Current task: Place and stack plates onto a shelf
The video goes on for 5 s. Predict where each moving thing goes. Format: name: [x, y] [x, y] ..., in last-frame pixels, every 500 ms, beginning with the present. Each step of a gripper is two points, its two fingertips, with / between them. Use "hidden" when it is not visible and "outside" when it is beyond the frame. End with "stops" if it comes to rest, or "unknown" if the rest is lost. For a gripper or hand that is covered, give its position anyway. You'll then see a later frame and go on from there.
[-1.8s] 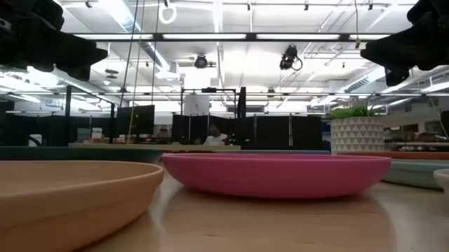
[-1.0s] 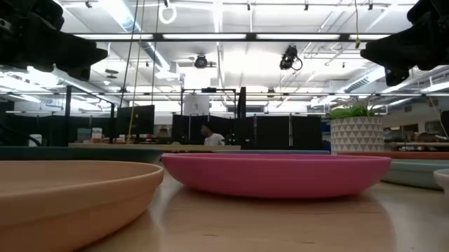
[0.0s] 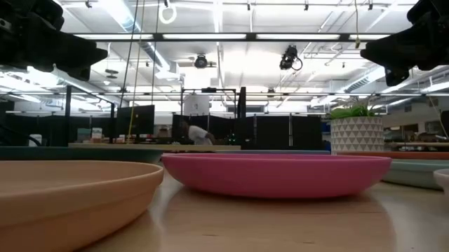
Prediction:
robot's left gripper: [105, 54]/[95, 48] [105, 54]/[95, 48] [105, 54]/[95, 48] [105, 54]/[95, 48] [113, 29]/[106, 18] [101, 15]/[88, 3] [99, 17]/[85, 5] [105, 12]/[95, 4] [116, 33]/[111, 28] stops
robot's right gripper: [364, 49]/[359, 54] [364, 49]/[359, 54] [364, 49]/[359, 54] [364, 49]/[359, 54] [364, 48]/[359, 54] [364, 20]/[359, 27] [346, 26]/[343, 32] [319, 91]/[316, 92] [313, 129]/[301, 124] [332, 167]/[317, 160] [319, 163]/[318, 162]

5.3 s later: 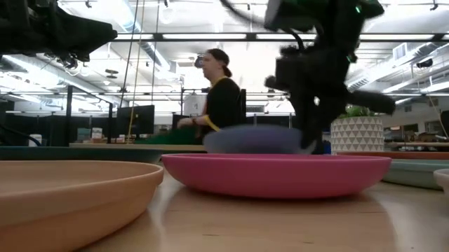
blue plate: [260, 141] [208, 102] [192, 105] [188, 122] [195, 131] [199, 137] [199, 137] [199, 137] [199, 137] hidden hidden
dark green plate: [77, 159] [77, 159] [77, 159] [77, 159] [77, 159] [77, 159] [77, 159] [77, 159] [78, 157] [80, 151] [82, 145]
robot's right gripper: [302, 146]/[301, 145] [232, 102]/[231, 101] [217, 103]/[217, 102] [215, 126]/[214, 126] [221, 132]/[220, 131] [225, 126]/[221, 122] [204, 116]/[197, 113] [191, 119]/[179, 114] [172, 141]/[159, 131] [161, 172]/[149, 161] [151, 163]/[149, 162]

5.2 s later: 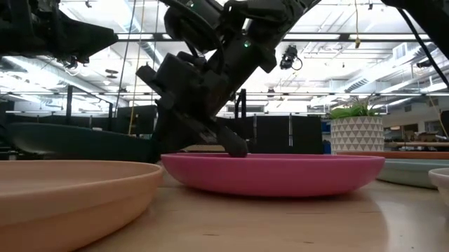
dark green plate: [83, 143] [96, 133] [140, 126] [183, 118] [194, 121] [196, 126] [198, 131] stops
pale green plate: [425, 174] [425, 174] [425, 174] [425, 174] [425, 174] [425, 174] [425, 174] [425, 174] [425, 174] [419, 173] [414, 172]
pink plate: [273, 174] [269, 173] [269, 173] [269, 173] [269, 173] [269, 173] [269, 173] [269, 173] [269, 173] [254, 173] [239, 172]
beige plate: [443, 186] [443, 186] [443, 186] [443, 186] [443, 186] [443, 186] [443, 186] [443, 186] [443, 186] [441, 196] [438, 207]
robot's right gripper: [150, 160]/[149, 159] [158, 144]/[157, 143] [178, 100]/[178, 99] [204, 121]/[203, 120] [211, 129]/[210, 128] [209, 129]/[207, 125] [200, 95]/[198, 91] [280, 98]/[272, 101] [374, 141]/[363, 143] [385, 166]/[378, 166] [378, 163]/[377, 163]

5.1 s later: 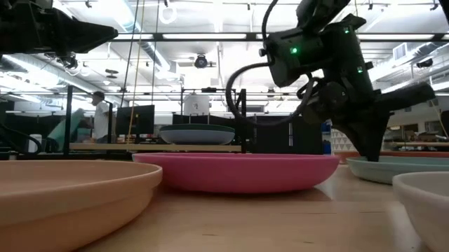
pale green plate: [412, 172] [380, 139] [250, 69] [218, 78] [196, 74] [161, 78] [176, 76] [190, 73] [201, 71] [201, 67] [200, 63]
robot's left gripper: [117, 34]/[113, 32] [117, 34]/[113, 32] [117, 34]/[113, 31] [114, 52]/[107, 49] [119, 34]/[113, 30] [99, 38]/[84, 37] [103, 41]/[92, 39] [134, 18]/[133, 16] [170, 34]/[167, 46] [178, 28]/[170, 52] [184, 34]/[175, 56]
robot's right gripper: [375, 161]/[375, 161] [334, 122]/[334, 122] [249, 78]/[249, 78] [232, 81]/[232, 81] [215, 78]/[215, 78] [181, 78]/[182, 78] [172, 73]/[172, 73] [196, 74]/[196, 74] [214, 76]/[214, 76] [219, 77]/[219, 77] [217, 74]/[217, 74]

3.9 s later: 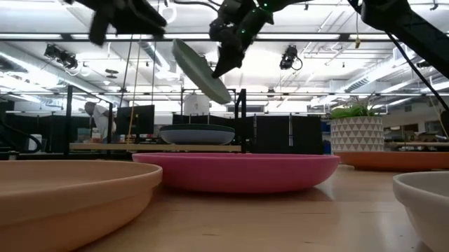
pale green plate: [201, 71] [201, 68] [200, 64] [201, 58] [203, 46] [184, 52] [148, 87] [134, 109] [131, 128] [129, 132] [127, 136]
robot's left gripper: [166, 26]/[164, 34] [178, 33]/[170, 56] [182, 30]/[174, 53] [184, 42]/[180, 54] [182, 46]/[180, 53] [166, 50]/[164, 55] [134, 92]/[133, 95] [124, 107]/[124, 110] [119, 126]/[118, 131] [127, 125]/[123, 133] [174, 78]/[161, 76]
robot's right gripper: [213, 76]/[213, 76] [216, 77]/[216, 77] [218, 75]/[218, 75] [215, 71]/[215, 71] [214, 57]/[215, 61] [233, 20]/[235, 27] outside/[239, 6] [237, 0]/[239, 8] outside/[239, 7] outside/[239, 7] [245, 29]/[242, 39]

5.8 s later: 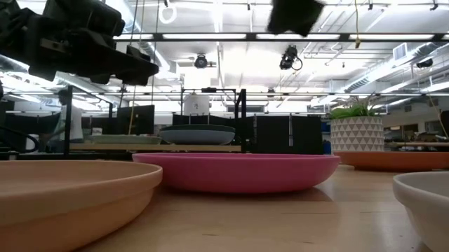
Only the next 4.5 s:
pink plate: [236, 172] [236, 172] [236, 172] [236, 172] [236, 172] [236, 172] [236, 172] [224, 171] stops
beige plate: [438, 209] [438, 209] [438, 209] [436, 208] [434, 206] [428, 198] [416, 180] [374, 57] [323, 18] [310, 18]
robot's left gripper: [155, 68]/[137, 63] [149, 65]/[130, 59] [149, 70]/[130, 65] [149, 75]/[131, 70] [149, 77]/[130, 71] [149, 78]/[130, 73] [147, 82]/[128, 77] [152, 33]/[134, 40] [187, 23]/[176, 49] [211, 5]/[205, 43]
robot's right gripper: outside/[277, 31] [432, 72]/[392, 100] outside outside outside outside [446, 155]/[445, 155] [363, 66]/[363, 66] [318, 58]/[318, 59] [311, 61]/[311, 61]

